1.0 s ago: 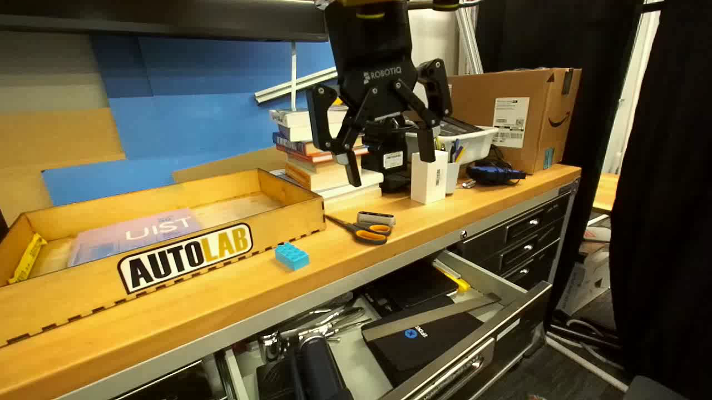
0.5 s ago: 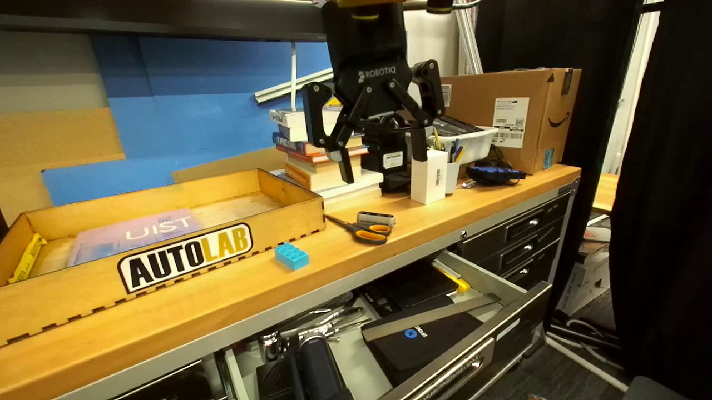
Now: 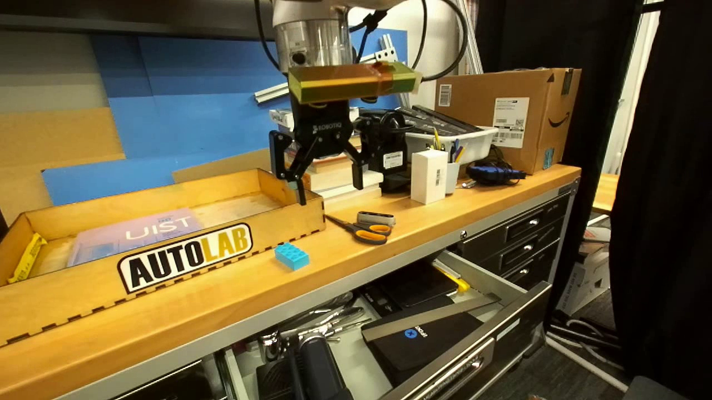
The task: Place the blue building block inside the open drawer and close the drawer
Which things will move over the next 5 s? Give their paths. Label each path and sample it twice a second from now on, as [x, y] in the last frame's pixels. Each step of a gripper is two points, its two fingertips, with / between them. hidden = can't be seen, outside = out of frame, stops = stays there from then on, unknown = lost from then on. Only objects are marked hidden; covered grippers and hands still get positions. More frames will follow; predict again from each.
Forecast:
blue building block: [291, 257] [291, 257] [291, 257] [291, 257] [295, 259] [324, 280] [363, 307] [401, 335] [404, 337] [398, 331] [375, 308]
black-fronted metal drawer: [387, 339] [387, 339] [387, 339] [387, 339] [387, 339] [387, 339] [387, 339] [387, 339] [387, 339] [382, 337] [358, 327]
gripper: [358, 187]/[306, 202] [329, 208]/[283, 223] [309, 230]/[266, 246] [309, 254]/[273, 268] [304, 257]/[286, 263] [339, 280]/[320, 287] [401, 325]/[380, 332] [428, 323]/[385, 330] [500, 383]/[435, 397] [494, 390]/outside [436, 355]/[380, 361]

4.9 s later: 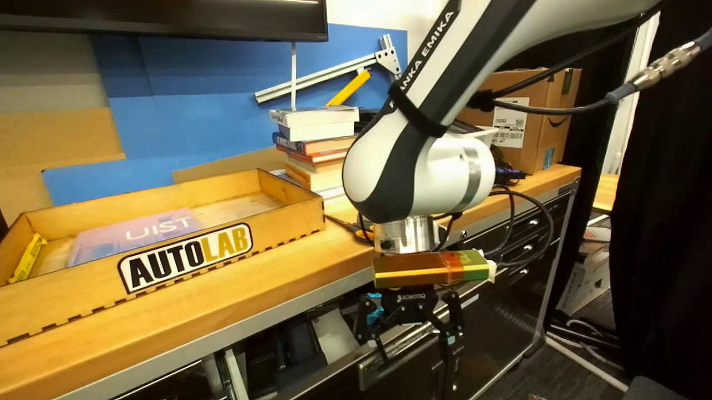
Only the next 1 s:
black-fronted metal drawer: [359, 328] [352, 326] [345, 324]
gripper: [443, 361]/[386, 368] [411, 331]/[361, 328] [405, 329]/[357, 322]

